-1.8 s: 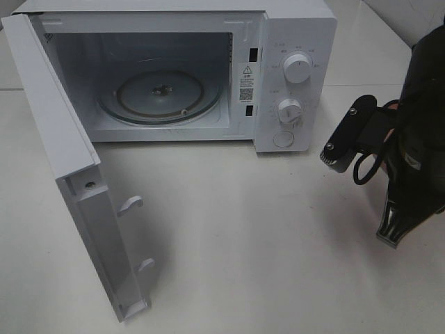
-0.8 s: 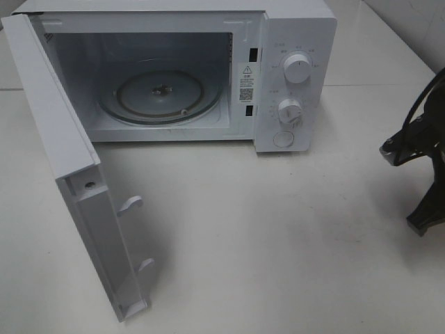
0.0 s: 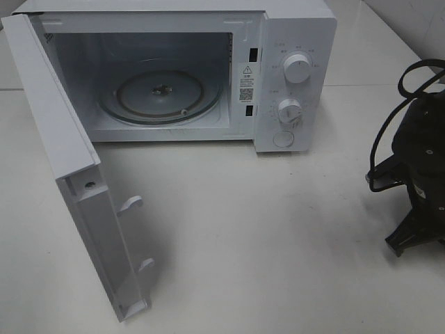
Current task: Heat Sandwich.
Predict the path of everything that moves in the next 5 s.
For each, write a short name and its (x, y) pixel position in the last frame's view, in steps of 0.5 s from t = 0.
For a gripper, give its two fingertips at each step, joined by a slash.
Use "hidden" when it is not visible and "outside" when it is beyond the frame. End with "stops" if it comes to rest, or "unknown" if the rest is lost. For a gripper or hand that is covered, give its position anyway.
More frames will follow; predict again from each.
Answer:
pink plate: hidden (444, 224) (441, 214) (439, 207) stops
right gripper: (437, 226)/(444, 217) (438, 229)/(444, 219) (429, 214)/(444, 205) (437, 181)/(444, 174) outside outside outside outside outside outside outside

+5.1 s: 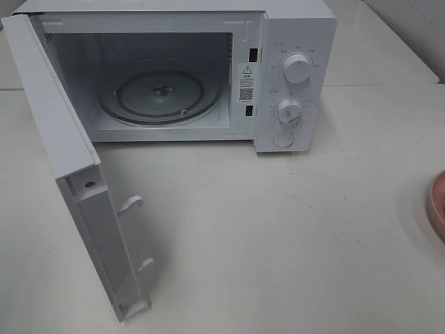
white microwave door: (75, 164) (75, 164) (75, 164) (75, 164) (89, 157) (130, 113) (145, 89) stops
left gripper: outside outside outside outside (58, 153)/(43, 120) (123, 133)/(109, 101) (172, 109)/(155, 81) (210, 119)/(193, 92) (229, 113)/(211, 90) (222, 109)/(202, 88) (179, 141)/(161, 119)

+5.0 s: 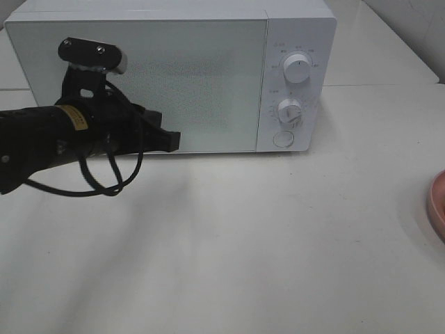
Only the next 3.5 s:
left gripper: (179, 141)/(161, 119) (157, 185)/(145, 169) (86, 207)/(79, 169) (28, 213)/(21, 165) outside outside outside outside

